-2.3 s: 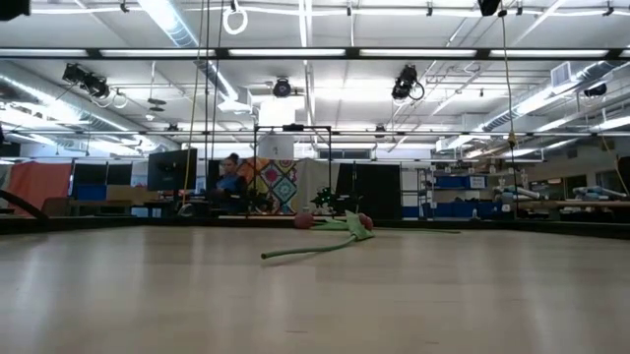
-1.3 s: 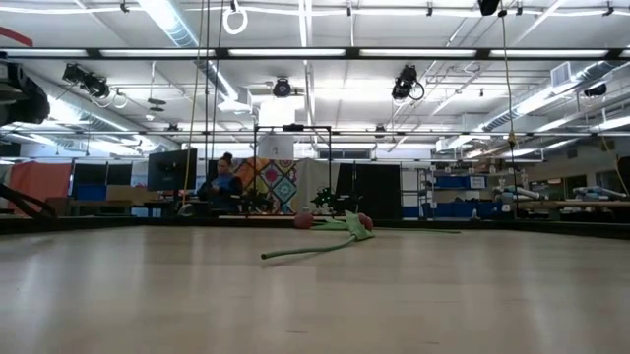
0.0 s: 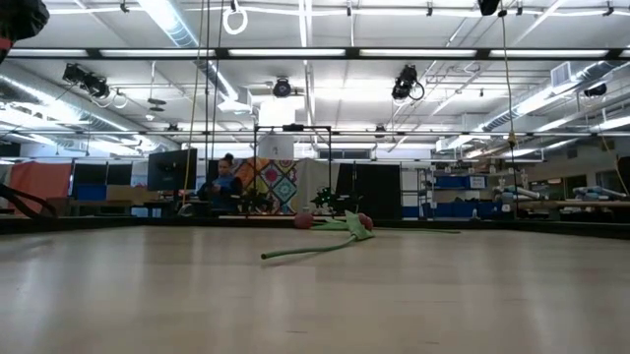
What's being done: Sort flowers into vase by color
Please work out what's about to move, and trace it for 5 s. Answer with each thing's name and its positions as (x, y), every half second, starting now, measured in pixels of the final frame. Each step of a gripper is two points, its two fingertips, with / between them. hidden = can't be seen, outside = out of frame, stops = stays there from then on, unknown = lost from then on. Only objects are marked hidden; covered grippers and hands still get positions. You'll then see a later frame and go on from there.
robot's left gripper: outside outside outside outside outside outside (148, 17)/(148, 16) outside outside outside outside

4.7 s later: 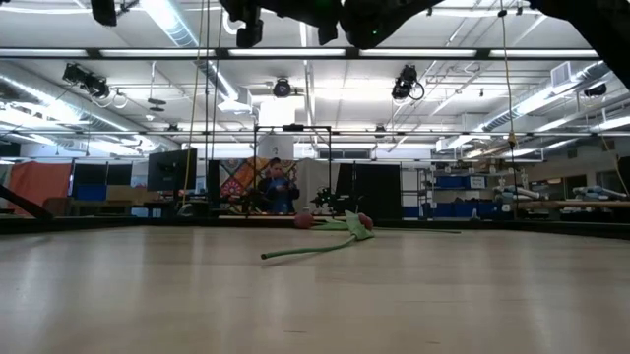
robot's left gripper: outside outside outside (206, 4)/outside outside outside (197, 10)/(197, 9) (210, 12)/(210, 11) outside outside outside
robot's right gripper: outside outside outside outside outside outside outside outside outside outside/(409, 9) outside/(406, 8)

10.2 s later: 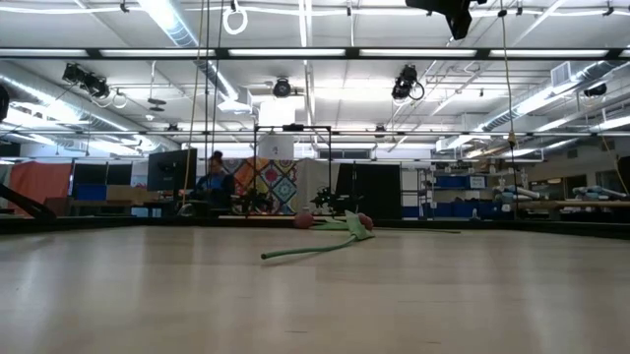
red tulip with green stem: (346, 237) (346, 237) (346, 237) (346, 237) (346, 237) (346, 237) (344, 237) (327, 236) (305, 233) (282, 229) (237, 113)
robot's left gripper: outside outside outside (190, 5)/outside (300, 159)/(325, 133) (326, 222)/(358, 211) (336, 244)/(367, 236) (327, 247)/(328, 247) (318, 250)/(335, 247) (305, 256)/(306, 256) (258, 117)/(258, 117)

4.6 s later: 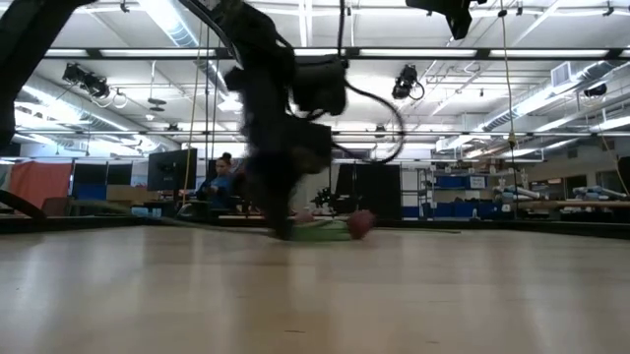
red tulip with green stem: (276, 228) (222, 71) hidden hidden hidden hidden hidden hidden hidden hidden hidden
robot's left gripper: (281, 236)/(282, 236) (234, 80)/(234, 80) outside outside outside outside outside outside outside outside outside

